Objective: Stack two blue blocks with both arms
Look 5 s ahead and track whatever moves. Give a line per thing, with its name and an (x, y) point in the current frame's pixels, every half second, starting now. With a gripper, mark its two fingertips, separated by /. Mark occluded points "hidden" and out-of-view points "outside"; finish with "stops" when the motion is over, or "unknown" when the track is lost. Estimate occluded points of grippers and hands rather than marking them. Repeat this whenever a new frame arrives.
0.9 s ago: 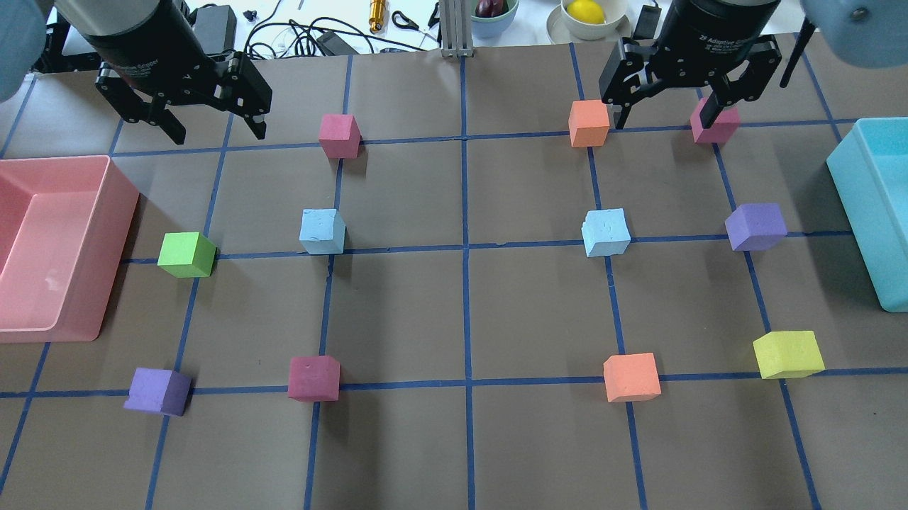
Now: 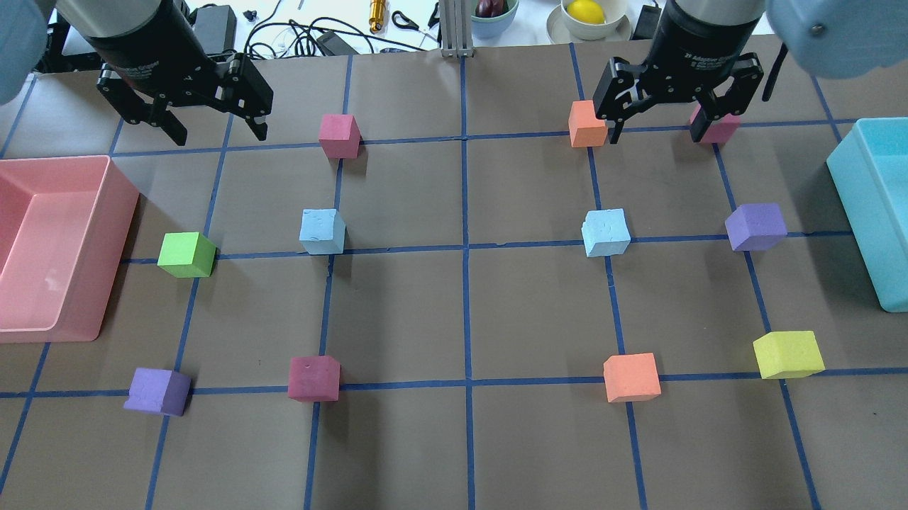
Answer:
light blue block: (322, 231) (322, 231) (322, 231) (322, 231) (322, 231) (321, 232) (321, 232) (317, 223) (336, 237) (372, 271) (408, 306)
light blue block: (606, 232) (606, 232) (606, 232) (599, 234) (553, 242) (498, 318) (471, 363) (467, 382) (465, 390) stops
robot's left gripper: (194, 148)/(266, 143) (228, 181)/(292, 176) (267, 214)/(321, 211) (286, 222)/(336, 219) (293, 230)/(341, 227) (295, 233)/(341, 230) (305, 231)/(332, 229) (303, 219)/(328, 217) (295, 215)/(322, 214) (311, 232)/(339, 231) (382, 292)/(413, 291)
robot's right gripper: (612, 152)/(683, 150) (591, 197)/(645, 189) (583, 221)/(631, 211) (590, 236)/(618, 229) (538, 241)/(566, 237) (477, 302)/(506, 302) (455, 373)/(486, 373) (454, 381)/(486, 381) (439, 364)/(497, 366) (466, 266)/(534, 266) (554, 154)/(629, 151)

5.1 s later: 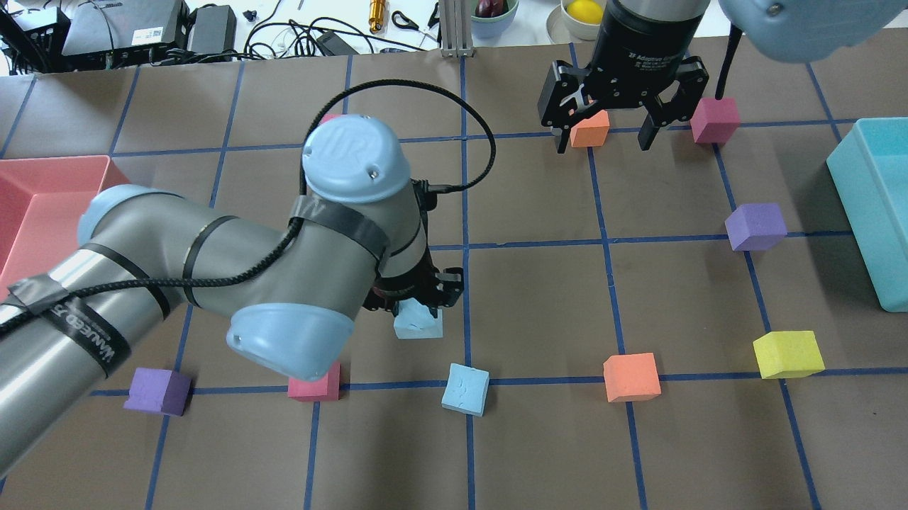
light blue block: (418, 316) (458, 358) (465, 371) (465, 378) stops
robot's left gripper: (401, 311)/(432, 310) (446, 365)/(477, 363) (448, 377)/(479, 375) (440, 385)/(488, 384) (427, 343)/(491, 343) (306, 208)/(367, 202) (210, 161)/(276, 156) (193, 158)/(265, 158) stops
robot's right gripper: (562, 148)/(638, 145) (574, 139)/(650, 135) (574, 131)/(650, 126) stops

